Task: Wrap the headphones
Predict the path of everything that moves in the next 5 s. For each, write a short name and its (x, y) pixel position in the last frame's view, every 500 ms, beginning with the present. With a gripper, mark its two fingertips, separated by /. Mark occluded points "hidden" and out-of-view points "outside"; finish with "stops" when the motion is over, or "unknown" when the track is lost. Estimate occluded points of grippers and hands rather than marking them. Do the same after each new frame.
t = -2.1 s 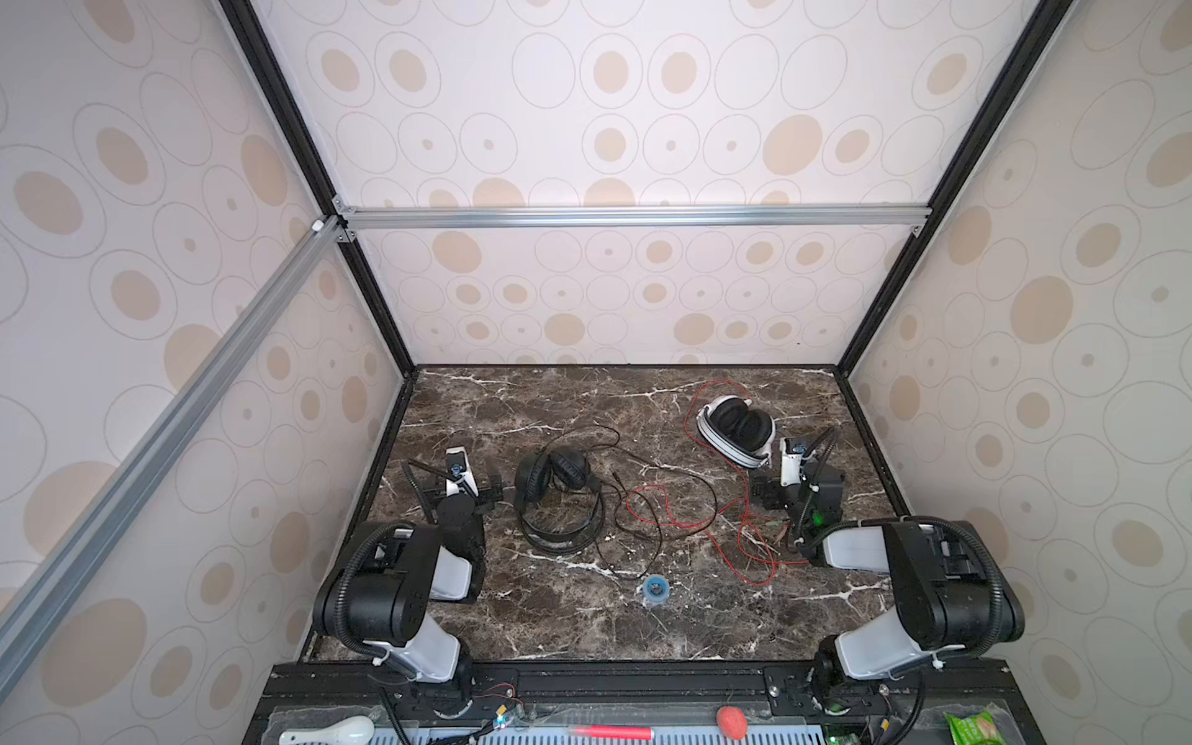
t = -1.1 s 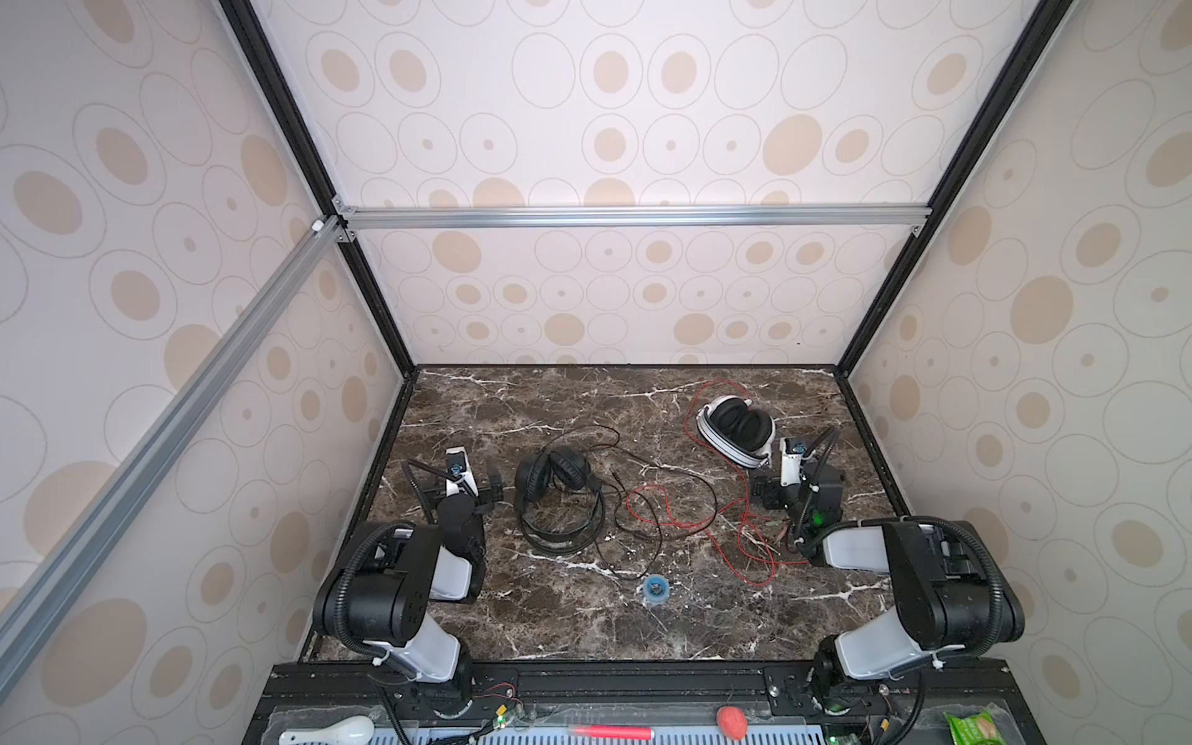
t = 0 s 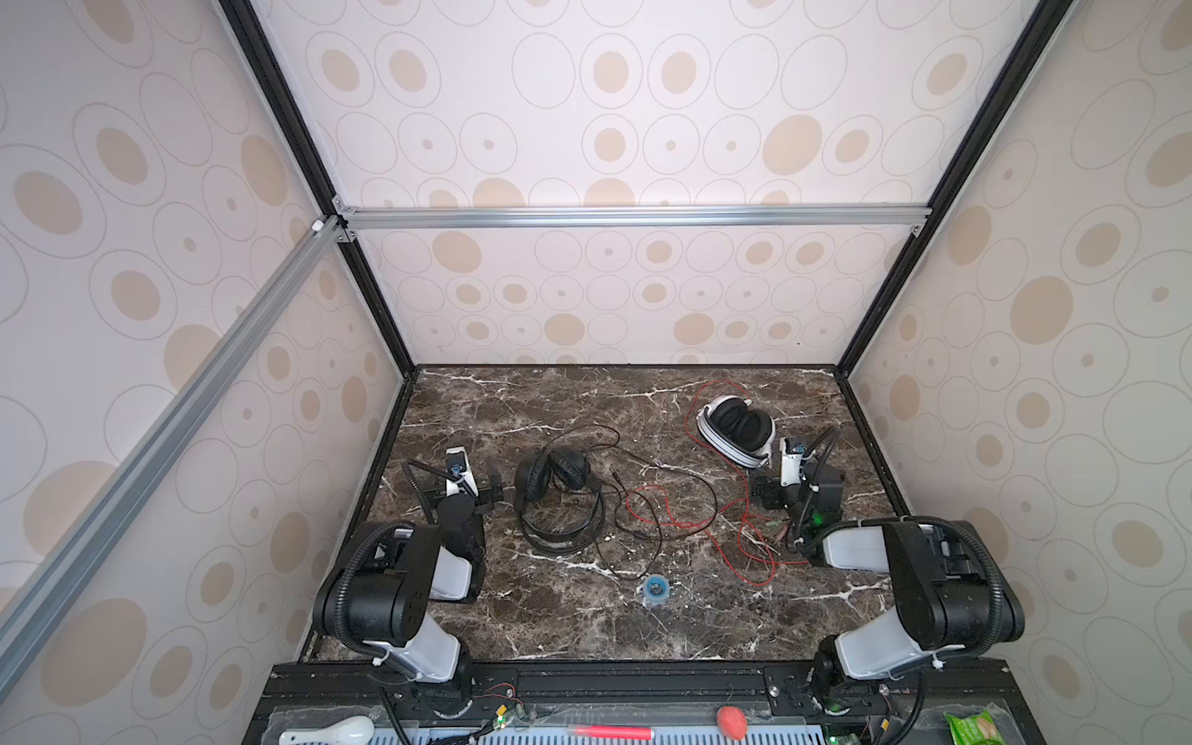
black headphones with blue trim: (559, 495) (559, 495) (559, 495) (559, 495) (559, 495) (559, 495) (559, 495) (561, 495) (574, 497) (585, 486) (590, 467)
left gripper: (488, 477)/(501, 479) (488, 477)/(501, 479) (488, 477)/(501, 479) (488, 477)/(501, 479) (488, 477)/(501, 479) (499, 442)/(513, 450) (536, 473)/(553, 486) (554, 517)/(573, 530) (549, 522)/(566, 533) (549, 504)/(563, 517) (555, 475)/(564, 490)
right gripper: (751, 477)/(764, 471) (751, 477)/(764, 471) (751, 477)/(764, 471) (751, 477)/(764, 471) (752, 476)/(765, 470) (748, 435)/(760, 424) (714, 424)/(717, 405) (685, 448)/(682, 428) (690, 457)/(685, 437) (699, 458)/(693, 437) (704, 460)/(697, 440)

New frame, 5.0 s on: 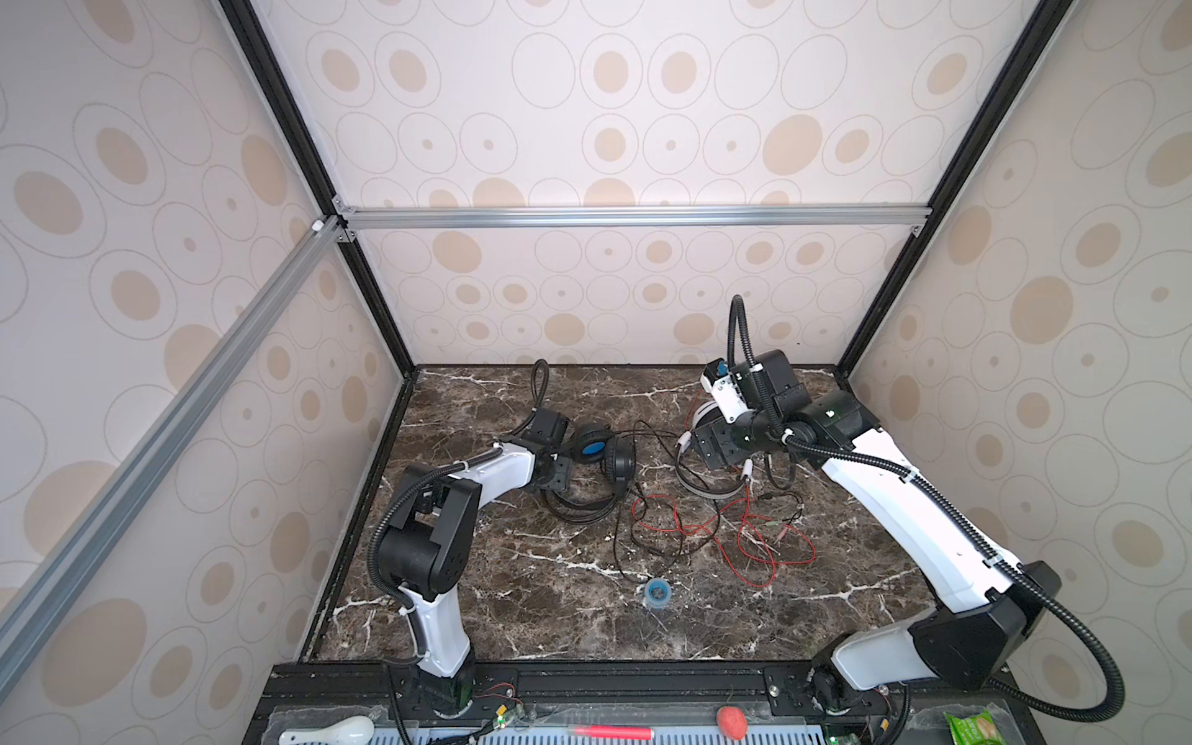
black headphones with blue trim: (590, 467) (590, 467) (590, 467) (590, 467) (603, 473) (585, 438) (582, 403) (585, 372) (592, 348) (595, 334) (596, 326)
left gripper: (555, 475)/(564, 490) (560, 485)/(570, 499) (566, 495)/(575, 508) (568, 499)/(575, 508) (563, 492)/(568, 497) (542, 445)/(548, 451) (538, 402)/(542, 409) (535, 364)/(538, 373) (528, 338)/(532, 347) (520, 327)/(524, 337) (516, 325)/(520, 334)
right gripper: (704, 460)/(697, 440) (709, 467)/(700, 447) (713, 474)/(704, 454) (715, 477)/(706, 456) (719, 481)/(712, 460) (700, 462)/(695, 441) (677, 444)/(673, 430) (662, 439)/(659, 429) (653, 441)/(649, 431) (649, 427)/(647, 418) (650, 411)/(650, 402)

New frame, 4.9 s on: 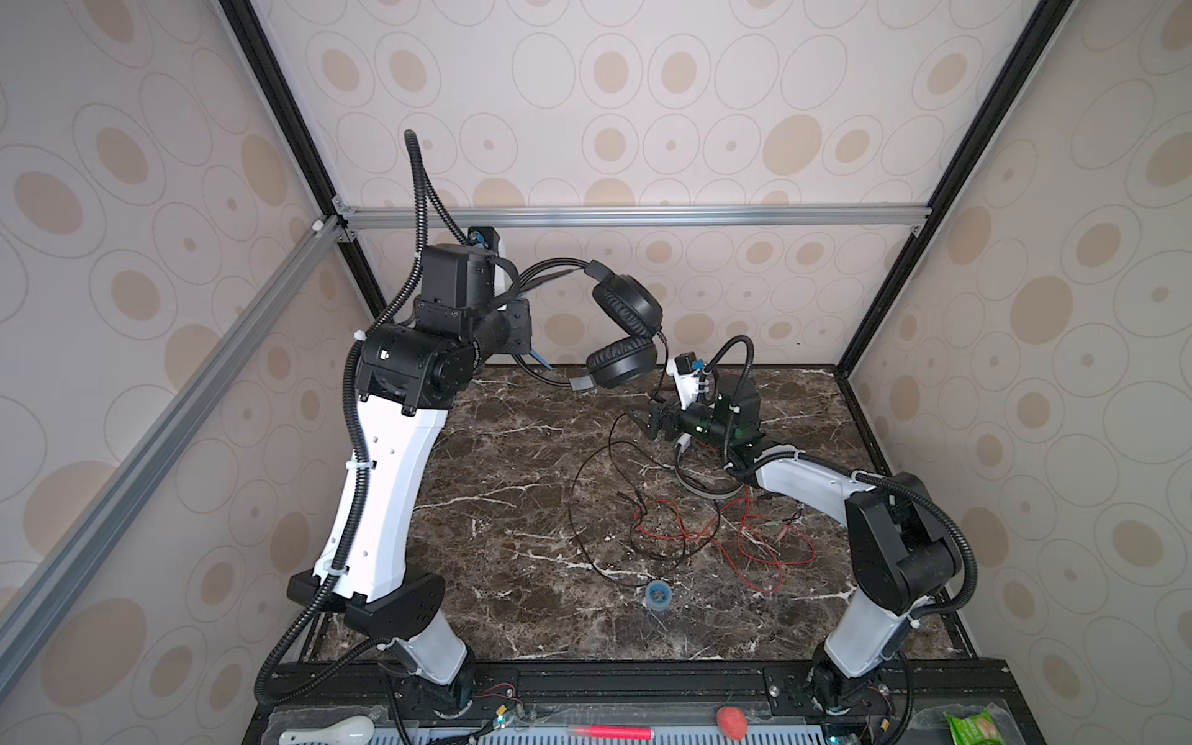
black headphones with blue trim: (596, 326) (597, 329) (594, 340) (587, 356) (580, 373) (589, 395) (633, 447) (641, 479) (667, 439) (675, 364) (679, 348)
left gripper: (516, 324)/(520, 333) (517, 327)/(521, 336) (517, 337)/(521, 346) (516, 353)/(520, 362) (515, 368)/(518, 377) (529, 382)/(533, 391) (575, 415)/(574, 427) (587, 438)/(583, 449) (593, 406)/(591, 418) (592, 344)/(592, 355) (596, 334)/(596, 345)
right gripper: (650, 412)/(650, 402) (649, 409)/(650, 402) (658, 412)/(660, 407) (674, 420)/(676, 414) (690, 427)/(692, 422) (680, 438)/(682, 432) (661, 408)/(663, 402) (658, 395)/(661, 389) (717, 400)/(717, 393) (726, 419)/(726, 412) (689, 428)/(689, 421)

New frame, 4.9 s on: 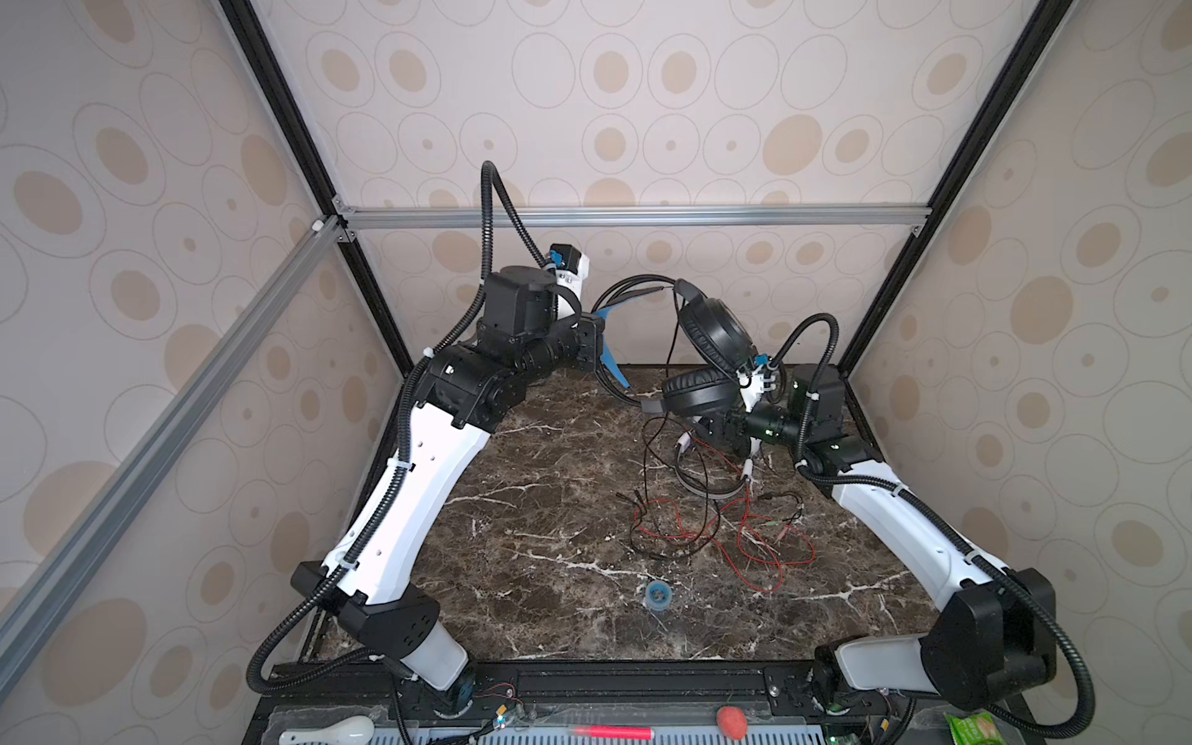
black headphones with blue trim: (680, 350) (678, 339) (679, 333) (678, 328) (622, 313) (617, 339) (612, 364) (610, 385) (616, 419) (626, 445) (632, 467)
left gripper: (596, 335)/(596, 346) (594, 330)/(594, 341) (594, 327)/(594, 338) (591, 326)/(591, 337) (540, 330)/(544, 341) (544, 351)/(549, 362) (548, 373)/(553, 382) (551, 390)/(554, 399) (564, 409)/(564, 420) (571, 422)/(569, 433) (578, 434)/(574, 446)
right gripper: (697, 428)/(697, 421) (659, 428)/(659, 423) (652, 441)/(653, 435) (645, 457)/(647, 451) (658, 486)/(658, 481) (668, 497)/(669, 492) (673, 506)/(675, 500) (652, 490)/(654, 484) (643, 465)/(645, 459) (645, 451)/(647, 446) (655, 434)/(657, 428)

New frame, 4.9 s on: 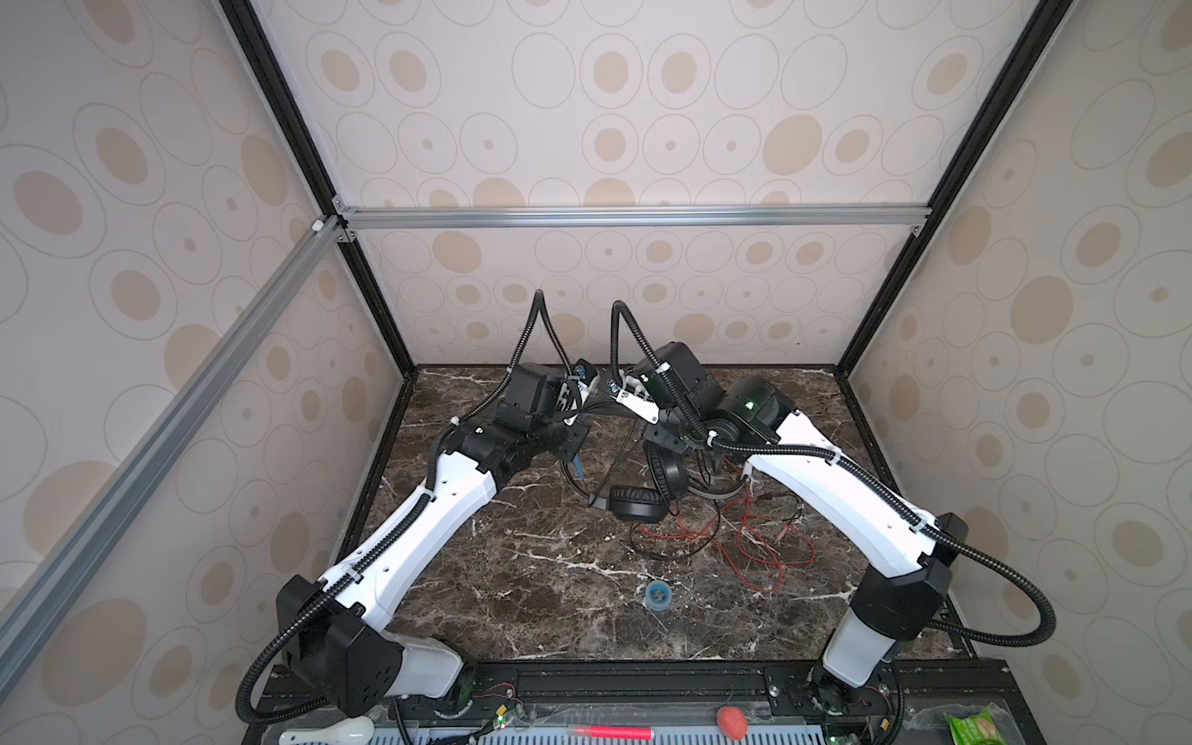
black headphones with blue trim: (631, 466) (634, 473) (646, 456) (666, 417) (679, 398) (683, 392) (691, 375) (697, 361) (695, 356) (673, 304) (655, 313)
left gripper: (577, 434)/(574, 445) (579, 436)/(575, 448) (582, 420)/(578, 432) (591, 386)/(588, 397) (600, 367)/(598, 378) (603, 363)/(601, 374) (606, 347)/(604, 359) (607, 337)/(605, 348) (607, 337)/(605, 348) (588, 316)/(590, 327) (583, 331)/(587, 341)
right gripper: (650, 436)/(652, 430) (675, 425)/(677, 419) (698, 423)/(700, 417) (716, 446)/(717, 439) (717, 456)/(717, 449) (692, 435)/(692, 428) (677, 428)/(678, 421) (667, 419)/(669, 413) (665, 413)/(667, 408) (658, 440)/(660, 434) (665, 473)/(666, 468)

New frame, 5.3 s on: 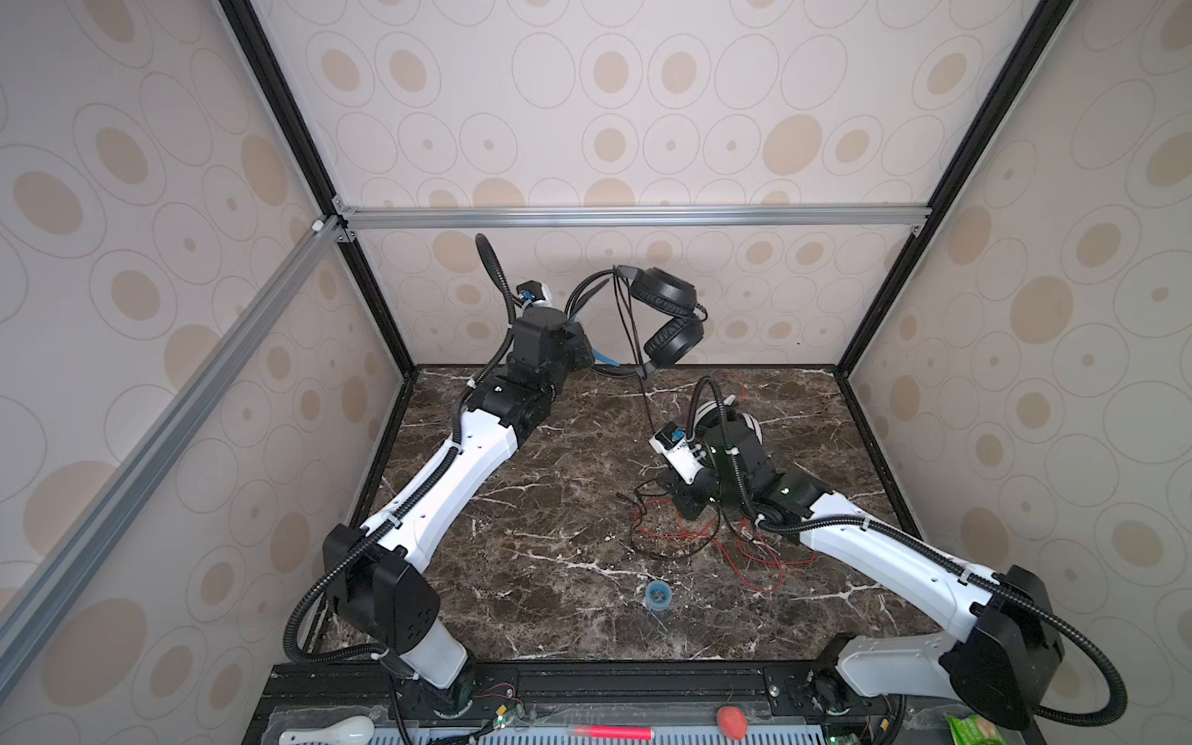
black headphones with blue trim: (644, 318) (639, 365) (633, 415) (632, 424) (632, 433) (629, 443) (629, 455) (643, 449) (666, 415) (682, 389) (687, 386)
left gripper: (579, 341)/(585, 350) (589, 369)/(592, 378) (590, 400)/(589, 412) (587, 408)/(584, 419) (583, 416)/(580, 426) (577, 423)/(574, 432) (573, 429)/(570, 439) (577, 421)/(573, 432) (586, 387)/(582, 398) (600, 358)/(596, 370) (605, 354)/(602, 365)
right gripper: (669, 494)/(670, 488) (685, 490)/(687, 484) (697, 471)/(698, 466) (687, 458)/(689, 453) (678, 445)/(680, 440) (672, 424)/(673, 418) (683, 388)/(685, 383) (704, 367)/(706, 361) (722, 399)/(723, 391) (739, 446)/(739, 439) (732, 445)/(732, 438)

